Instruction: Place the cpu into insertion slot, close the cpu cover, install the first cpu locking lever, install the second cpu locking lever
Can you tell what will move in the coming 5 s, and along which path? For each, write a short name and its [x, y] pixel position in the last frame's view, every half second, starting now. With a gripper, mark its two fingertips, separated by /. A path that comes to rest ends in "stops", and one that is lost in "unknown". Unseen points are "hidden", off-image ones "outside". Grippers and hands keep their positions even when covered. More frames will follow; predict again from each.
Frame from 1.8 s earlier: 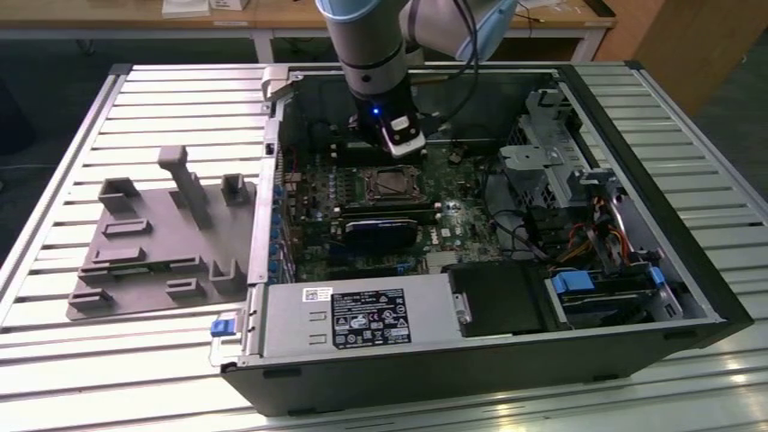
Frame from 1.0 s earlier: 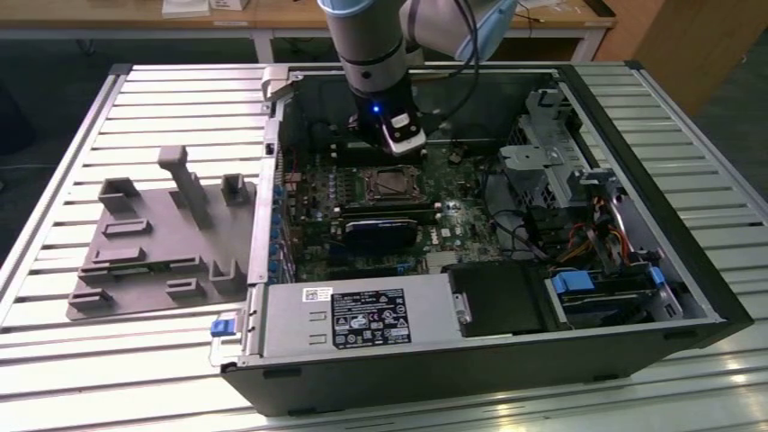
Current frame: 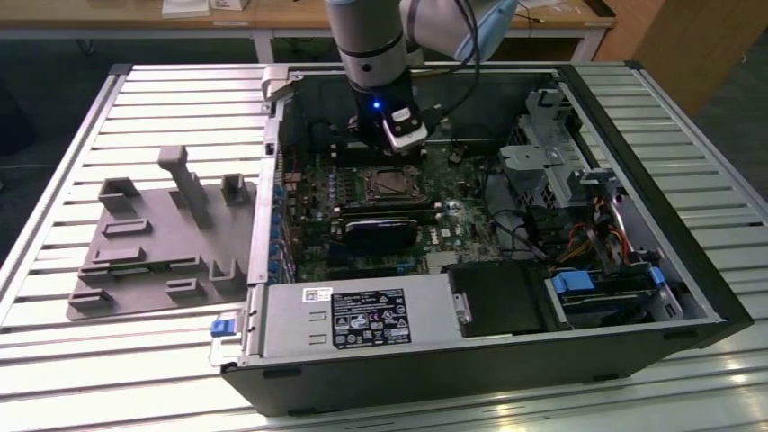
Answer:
gripper: [400, 166]/[399, 166] [400, 168]/[400, 168] [400, 169]/[400, 169] [400, 169]/[400, 169] [399, 171]/[399, 171] [397, 174]/[396, 174] [395, 176]/[394, 176] [394, 180]/[393, 180] stops

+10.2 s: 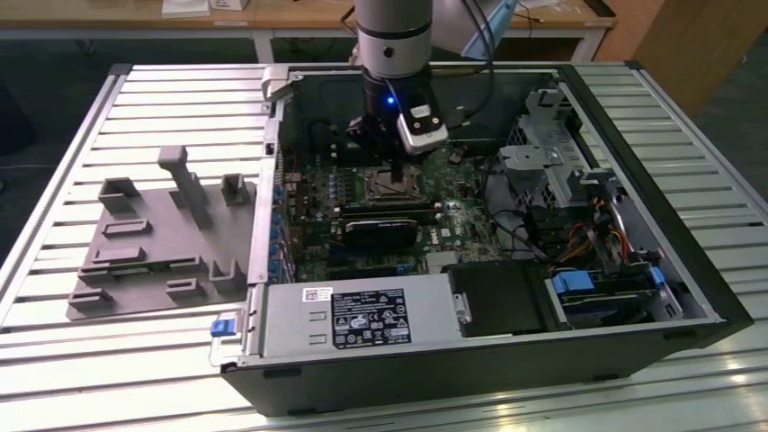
gripper: [398, 182]/[398, 182] [399, 186]/[399, 186] [400, 189]/[400, 189] [398, 191]/[398, 191] [396, 193]/[395, 193] [392, 194]/[391, 194] [388, 195]/[387, 195] [386, 197]/[386, 197] [384, 198]/[384, 198] stops

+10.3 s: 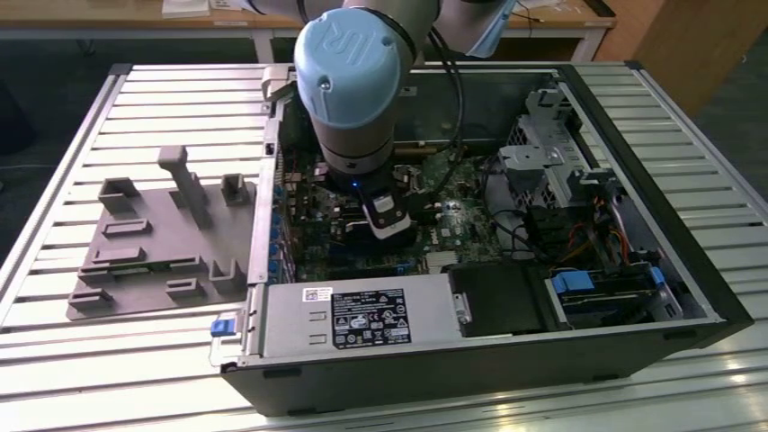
gripper: [367, 202]/[366, 202] [367, 202]/[366, 202] [366, 202]/[366, 202] [366, 200]/[366, 200] [367, 195]/[366, 195] [367, 192]/[366, 192] [368, 197]/[368, 197] [374, 202]/[374, 202] [382, 201]/[381, 201] [388, 198]/[388, 198] [393, 195]/[393, 195]

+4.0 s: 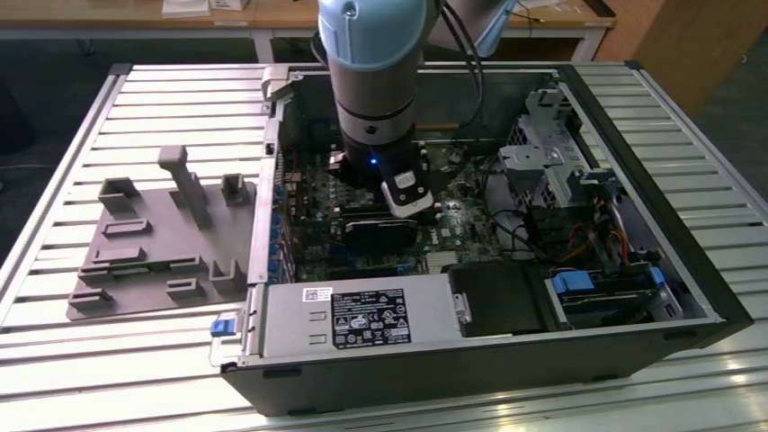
gripper: [382, 201]/[381, 201] [388, 198]/[388, 198] [393, 195]/[393, 195] [397, 196]/[397, 196] [398, 194]/[397, 194] [397, 189]/[396, 189] [396, 188]/[396, 188] [396, 187]/[395, 187] stops

